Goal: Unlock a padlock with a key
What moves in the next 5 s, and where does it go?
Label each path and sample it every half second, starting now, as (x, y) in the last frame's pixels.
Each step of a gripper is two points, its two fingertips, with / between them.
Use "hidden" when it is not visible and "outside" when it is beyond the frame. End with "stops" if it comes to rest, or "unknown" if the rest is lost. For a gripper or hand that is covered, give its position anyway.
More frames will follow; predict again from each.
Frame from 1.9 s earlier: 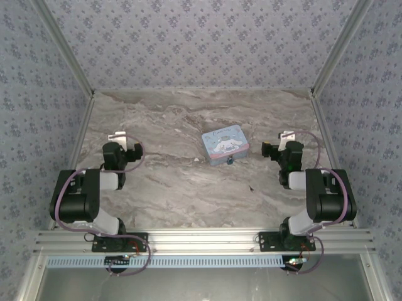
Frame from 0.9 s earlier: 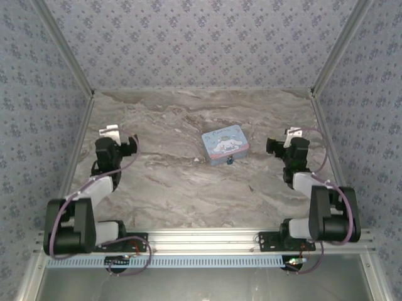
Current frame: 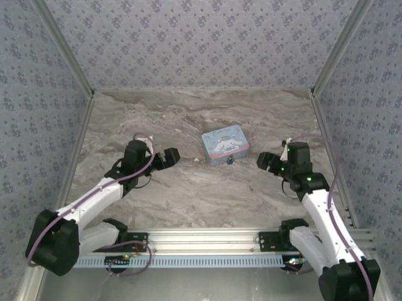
small metal key: (251, 188) (251, 188) hidden hidden hidden hidden hidden (229, 158) (227, 156) (225, 152) (224, 149)
robot's left gripper: (162, 156)/(178, 150) (174, 158)/(189, 153) (174, 159)/(189, 154) (175, 156)/(191, 151) (175, 157)/(191, 151) (174, 157)/(190, 152) (174, 155)/(189, 150) (185, 146)/(195, 140) (208, 143)/(216, 140) (220, 146)/(226, 145) (224, 145)/(224, 145)
robot's right gripper: (262, 157)/(280, 162) (242, 179)/(257, 181) (250, 182)/(260, 184) (251, 187)/(257, 188) (253, 188)/(257, 189) (254, 188)/(255, 188) (247, 183)/(247, 184) (237, 164)/(237, 164) (229, 153)/(229, 153) (227, 150)/(227, 150) (226, 150)/(226, 150)

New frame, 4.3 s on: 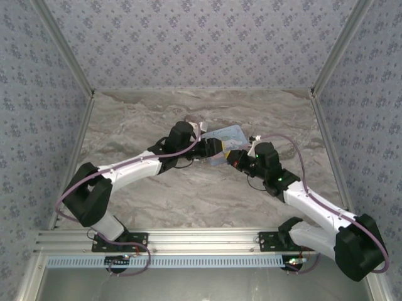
small metal key: (225, 153) (224, 150) (220, 146) (213, 139) (210, 136) (210, 136) (210, 137) (209, 138) (208, 139) (214, 143) (225, 148)
robot's left gripper: (218, 146)/(224, 143) (222, 146)/(225, 145) (223, 144)/(223, 144) (208, 131)/(208, 131) (211, 128)/(211, 128) (211, 129)/(211, 129) (211, 129)/(211, 129) (210, 129)/(210, 129) (206, 127)/(210, 130) (183, 118)/(198, 124) (175, 129)/(194, 129)
robot's right gripper: (227, 152)/(228, 152) (226, 149)/(226, 150) (226, 148)/(228, 149) (233, 137)/(237, 137) (218, 137)/(221, 134) (211, 137)/(213, 135) (210, 137)/(212, 135) (210, 135)/(211, 134) (210, 136)/(210, 136) (217, 141)/(217, 141) (230, 148)/(230, 148)

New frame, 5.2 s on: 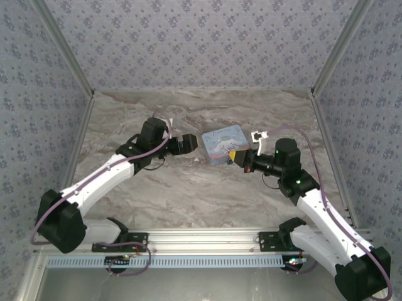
light blue cartoon tin box: (225, 145) (225, 145) (225, 145) (225, 145) (221, 146) (210, 148) (199, 149) stops
small teal padlock: (230, 161) (230, 161) (230, 161) (230, 161) (226, 163) (209, 164) (195, 165) stops
small metal key: (227, 151) (228, 153) (229, 152) (230, 152) (230, 151) (231, 151) (229, 152) (224, 158) (217, 156) (215, 154) (212, 152)
robot's left gripper: (177, 142)/(195, 138) (192, 156)/(209, 149) (200, 156)/(217, 149) (200, 158)/(215, 152) (197, 158)/(211, 153) (176, 157)/(191, 152) (162, 156)/(178, 150) (157, 149)/(174, 145) (168, 153)/(182, 155) (181, 161)/(193, 163) (186, 165)/(197, 168)
robot's right gripper: (231, 151)/(232, 151) (232, 153)/(232, 153) (233, 153)/(233, 153) (234, 152)/(234, 152) (234, 152)/(235, 152) (234, 152)/(235, 152) (232, 153)/(233, 153) (227, 158)/(227, 158) (220, 154)/(220, 154) (213, 149)/(213, 149) (213, 149)/(213, 149)

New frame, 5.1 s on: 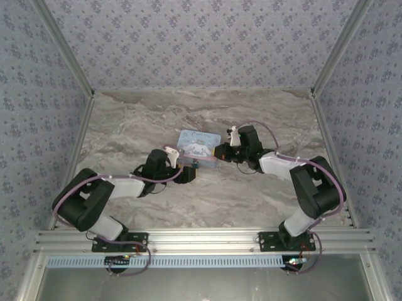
light blue cartoon tin box: (199, 149) (199, 148) (200, 147) (202, 146) (203, 145) stops
small teal padlock: (195, 165) (195, 164) (195, 163) (195, 162) (196, 161) (197, 161) (203, 160) (207, 158) stops
small metal key: (212, 152) (212, 152) (212, 152) (212, 152) (212, 151) (215, 151) (221, 166) (219, 174) (216, 171) (215, 167) (214, 166)
robot's left gripper: (186, 166)/(197, 168) (189, 164)/(199, 166) (192, 162)/(201, 164) (194, 160)/(201, 161) (196, 159)/(201, 160) (197, 161)/(201, 161) (201, 160)/(204, 160) (209, 160)/(211, 159) stops
robot's right gripper: (213, 150)/(213, 150) (213, 150)/(213, 150) (213, 150)/(213, 150) (213, 150)/(213, 150) (213, 150)/(214, 150) (218, 145)/(219, 145) (225, 167)/(225, 167) (221, 173)/(221, 172) (218, 170)/(219, 170) (217, 167)/(217, 167) (216, 165)/(216, 165)

